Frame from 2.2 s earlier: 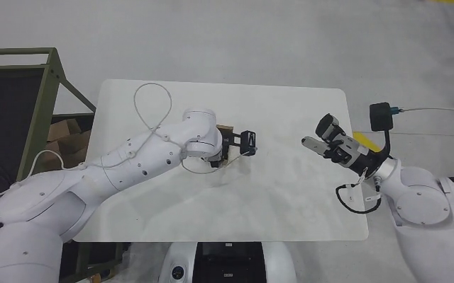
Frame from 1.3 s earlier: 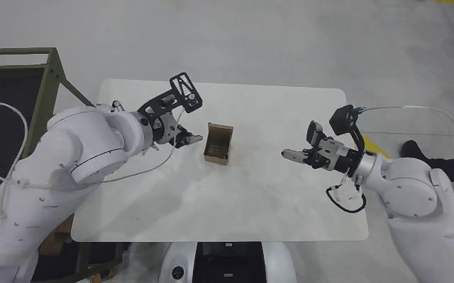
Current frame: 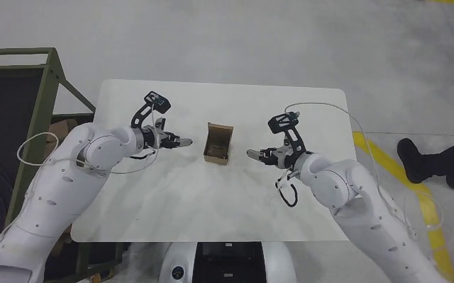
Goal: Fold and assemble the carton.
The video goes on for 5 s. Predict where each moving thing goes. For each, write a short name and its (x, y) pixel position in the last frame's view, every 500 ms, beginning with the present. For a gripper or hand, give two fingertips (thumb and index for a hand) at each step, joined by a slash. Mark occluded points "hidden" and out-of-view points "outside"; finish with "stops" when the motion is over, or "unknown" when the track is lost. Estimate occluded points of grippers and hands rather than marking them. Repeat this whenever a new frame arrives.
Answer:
robot's left gripper: (163, 125)/(192, 144) (173, 126)/(203, 144) (180, 128)/(209, 144) (185, 130)/(214, 147) (187, 134)/(215, 151) (187, 136)/(216, 153) (188, 137)/(217, 153) (189, 139)/(218, 154) (189, 134)/(218, 149) (177, 124)/(208, 137) (169, 115)/(203, 124)
robot's right gripper: (246, 153)/(282, 140) (239, 155)/(276, 144) (233, 148)/(271, 142) (226, 148)/(263, 141) (224, 151)/(262, 142) (224, 152)/(262, 142) (224, 152)/(262, 142) (224, 153)/(262, 142) (225, 152)/(263, 142) (224, 148)/(263, 139) (221, 148)/(260, 141)

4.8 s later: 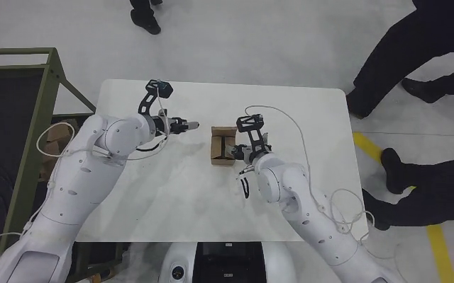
robot's left gripper: (166, 117)/(200, 126) (178, 113)/(212, 123) (182, 113)/(215, 124) (177, 120)/(210, 129) (177, 135)/(209, 143) (185, 137)/(217, 146) (187, 136)/(219, 146) (189, 137)/(221, 147) (191, 139)/(222, 149) (188, 133)/(221, 143) (168, 121)/(202, 127)

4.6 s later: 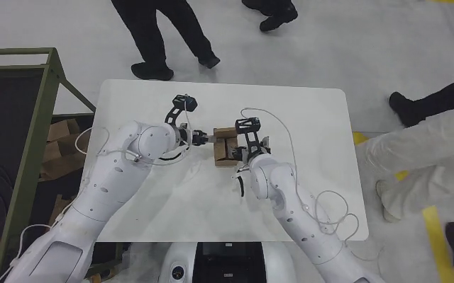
human hand: outside outside outside outside (399, 4)/(406, 8) outside outside outside (406, 27)/(403, 38) (362, 23)/(362, 33) (290, 16)/(295, 25)
robot's left gripper: (185, 131)/(218, 140) (172, 119)/(205, 125) (190, 115)/(221, 128) (191, 118)/(222, 132) (193, 122)/(222, 139) (193, 123)/(222, 140) (195, 124)/(224, 142) (198, 123)/(227, 142) (197, 122)/(226, 141) (196, 124)/(225, 144) (194, 127)/(223, 145)
robot's right gripper: (226, 149)/(264, 142) (229, 150)/(267, 140) (229, 168)/(264, 151) (229, 162)/(263, 149) (229, 160)/(264, 148) (238, 156)/(273, 142) (229, 158)/(265, 140) (229, 157)/(266, 141) (237, 168)/(271, 152) (233, 160)/(267, 149) (231, 155)/(266, 146)

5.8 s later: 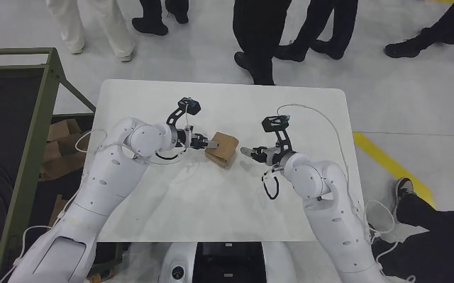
human hand: outside outside outside (416, 142)/(421, 151) (406, 138)/(408, 147) (389, 131)/(386, 140) (383, 116)/(383, 125) (390, 96)/(388, 107) (396, 76)/(394, 88) (399, 60)/(396, 73) (386, 56)/(387, 67)
robot's left gripper: (191, 133)/(218, 146) (193, 133)/(221, 145) (195, 132)/(223, 146) (197, 133)/(224, 146) (203, 135)/(223, 145) (203, 134)/(223, 144) (205, 135)/(223, 144) stops
robot's right gripper: (240, 150)/(274, 145) (234, 149)/(268, 146) (230, 150)/(265, 146) (229, 150)/(264, 146) (228, 150)/(263, 146) (234, 149)/(269, 147) (231, 151)/(265, 149) (230, 151)/(264, 148) (229, 151)/(264, 149) (233, 149)/(267, 149) (231, 152)/(264, 151)

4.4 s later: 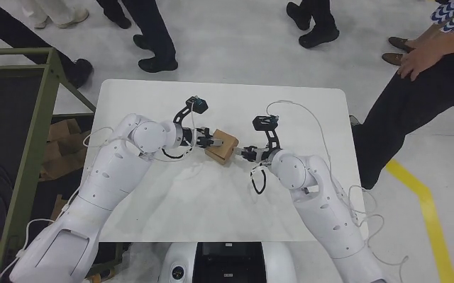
human hand: (402, 60)/(398, 74) (389, 58)/(388, 71) (372, 48)/(382, 53) (372, 42)/(383, 50) outside outside outside outside outside outside (336, 52)/(345, 58)
robot's right gripper: (231, 149)/(265, 149) (231, 153)/(265, 151) (229, 152)/(262, 150) (227, 150)/(260, 149) (227, 149)/(260, 149) (227, 150)/(261, 149) (227, 153)/(260, 151) (230, 148)/(263, 149) (224, 152)/(257, 150) (227, 146)/(261, 146) (232, 137)/(265, 143)

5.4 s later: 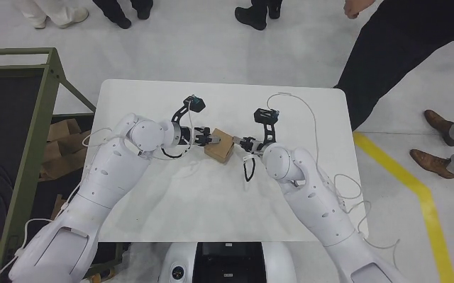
small brown cardboard carton: (219, 146) (220, 146) (220, 146) (220, 145) (222, 143) (225, 140) (226, 137) (222, 137) (221, 139) (225, 141) (229, 143)
human hand: (345, 10)/(351, 17) (344, 70)/(351, 79) (334, 69)/(341, 77) (326, 67)/(333, 75) (328, 57)/(333, 65) (330, 47)/(332, 56) (332, 46)/(333, 54) (326, 67)/(331, 73) (292, 68)/(297, 74) (241, 51)/(247, 58) (190, 26)/(199, 35)
robot's left gripper: (208, 135)/(221, 141) (208, 135)/(221, 140) (192, 125)/(217, 135) (172, 119)/(200, 128) (170, 122)/(198, 133) (176, 123)/(204, 134) (177, 123)/(206, 132) (174, 122)/(204, 129) (174, 129)/(205, 137) (189, 136)/(218, 149) (191, 134)/(219, 147)
robot's right gripper: (232, 138)/(266, 144) (233, 133)/(268, 136) (231, 137)/(266, 135) (213, 155)/(245, 134) (213, 158)/(244, 137) (211, 167)/(243, 147) (236, 146)/(271, 143) (225, 150)/(259, 141) (218, 158)/(252, 144) (224, 157)/(257, 146) (229, 156)/(263, 145)

